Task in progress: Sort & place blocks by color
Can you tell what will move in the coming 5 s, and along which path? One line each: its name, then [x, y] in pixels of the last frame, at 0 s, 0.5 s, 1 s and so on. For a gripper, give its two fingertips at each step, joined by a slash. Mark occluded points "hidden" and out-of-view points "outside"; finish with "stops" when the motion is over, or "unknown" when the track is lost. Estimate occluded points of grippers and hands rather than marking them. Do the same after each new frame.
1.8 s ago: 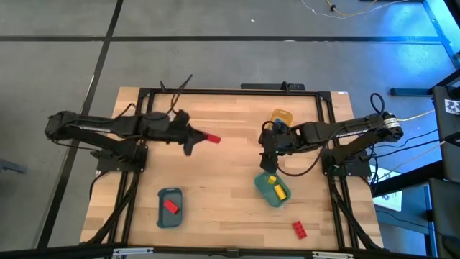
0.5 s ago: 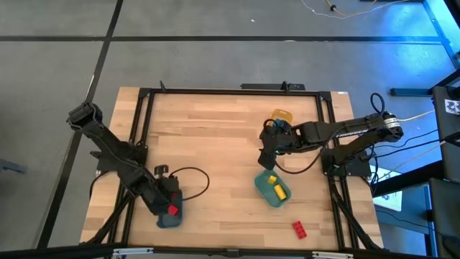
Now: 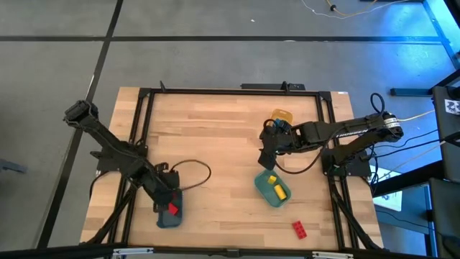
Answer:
red studded brick: [299, 229] [299, 229] [299, 229] [299, 229] [299, 229] [299, 229] [299, 229] hidden [299, 229] hidden [275, 229]
robot's left gripper: [172, 188]/[173, 198] [200, 157]/[200, 169] [219, 131]/[220, 141] [219, 136]/[219, 146] [219, 135]/[219, 146] [218, 132]/[219, 143] [220, 137]/[218, 147] stops
robot's right gripper: [260, 150]/[266, 139] [264, 155]/[269, 144] [270, 155]/[275, 145] [263, 152]/[265, 142] [263, 157]/[265, 147] [274, 186]/[276, 176] [282, 218]/[292, 211] [292, 232]/[303, 226] [293, 233]/[304, 227] [294, 234]/[305, 228] [289, 240]/[294, 236]

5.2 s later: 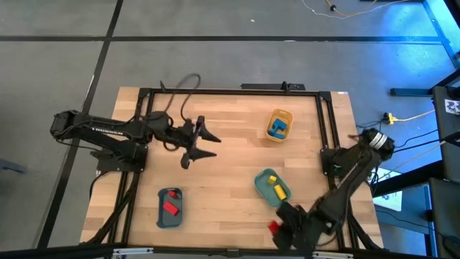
red studded brick: [275, 229] [237, 196] [226, 182] [226, 183] [227, 187] [220, 175] [210, 162] [199, 155] [186, 180] [172, 205] hidden
robot's left gripper: [221, 141]/[217, 153] [225, 167]/[218, 180] [227, 173]/[221, 185] [230, 178]/[224, 189] [227, 182]/[224, 186] [221, 170]/[218, 174] [207, 164]/[205, 168] [198, 145]/[198, 150] [195, 159]/[195, 163] [171, 199]/[170, 204] [168, 211]/[166, 215]
robot's right gripper: [275, 235]/[278, 230] [237, 201]/[239, 196] [224, 186]/[225, 181] [225, 186]/[226, 181] [225, 188]/[227, 183] [238, 178]/[243, 168] [260, 173]/[268, 163] [257, 171]/[262, 163] stops

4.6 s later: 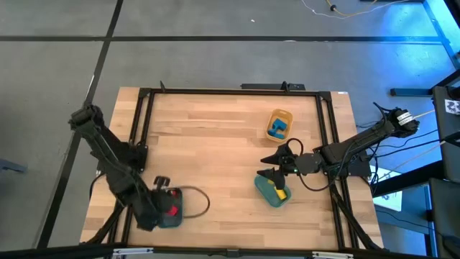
robot's left gripper: [168, 205]/[166, 210] [170, 209]/[168, 213] [173, 205]/[170, 214] [175, 207]/[171, 217] [185, 159]/[185, 170] [180, 124]/[180, 124] [180, 125]/[180, 125] [179, 131]/[179, 131] [175, 131]/[175, 131] [176, 133]/[176, 133] [179, 134]/[179, 134]

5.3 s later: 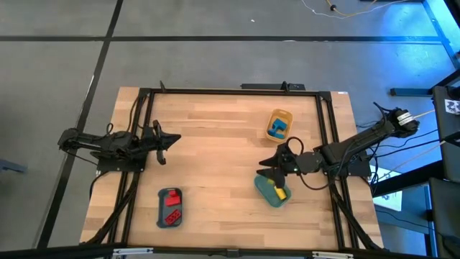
robot's right gripper: [256, 171]/[259, 163] [266, 157]/[266, 157] [286, 150]/[286, 150] stops

